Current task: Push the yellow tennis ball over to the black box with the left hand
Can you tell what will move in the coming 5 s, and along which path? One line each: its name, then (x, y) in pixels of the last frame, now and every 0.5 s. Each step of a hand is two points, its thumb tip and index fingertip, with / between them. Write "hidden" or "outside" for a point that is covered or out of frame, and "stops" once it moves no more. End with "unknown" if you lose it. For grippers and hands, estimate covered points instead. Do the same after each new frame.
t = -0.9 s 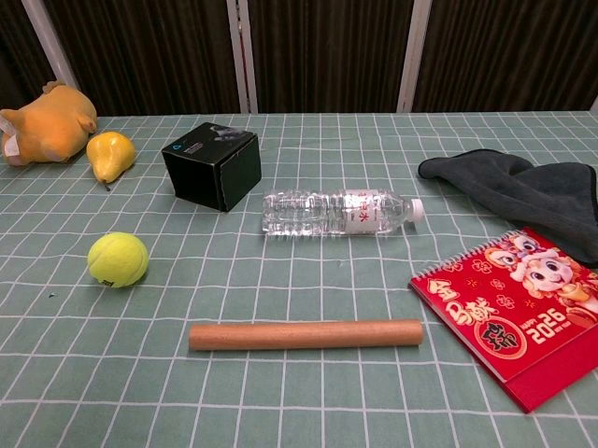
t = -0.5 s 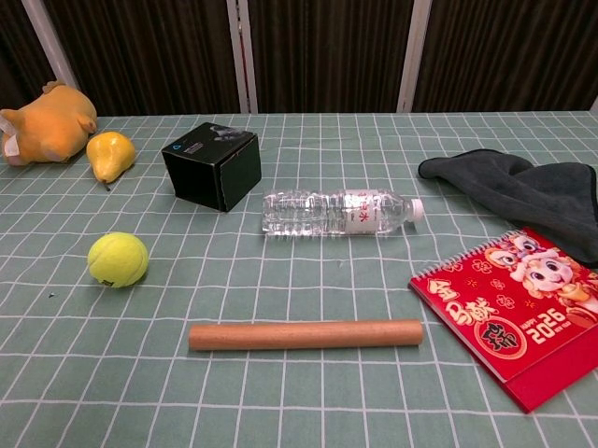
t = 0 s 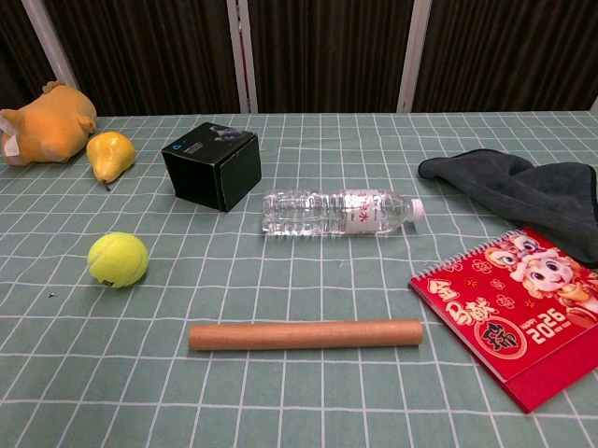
yellow tennis ball: (118, 259) (118, 259) (127, 253) (147, 233) (148, 229) (152, 218) (165, 205) (182, 185) (206, 168) (213, 165) (213, 165)
left robot hand: outside (55, 328)/(70, 319) (90, 323)/(106, 313) (115, 301)/(142, 283) (112, 298)/(142, 275) (121, 278)/(148, 259) (137, 259)/(164, 239) (152, 239)/(183, 211) (162, 231)/(196, 190) (142, 259)/(192, 194) (0, 224)/(32, 161)

